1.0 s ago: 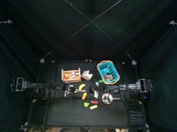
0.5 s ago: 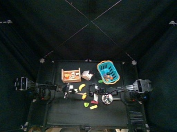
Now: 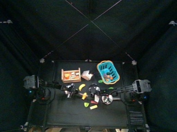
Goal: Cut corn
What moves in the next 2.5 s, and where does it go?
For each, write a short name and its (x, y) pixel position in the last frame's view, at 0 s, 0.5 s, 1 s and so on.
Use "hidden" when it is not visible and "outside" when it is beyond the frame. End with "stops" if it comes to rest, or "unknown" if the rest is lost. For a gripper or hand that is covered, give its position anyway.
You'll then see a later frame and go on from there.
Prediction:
yellow toy corn half: (84, 98) (84, 98) (84, 98) (84, 98) (84, 98) (82, 101)

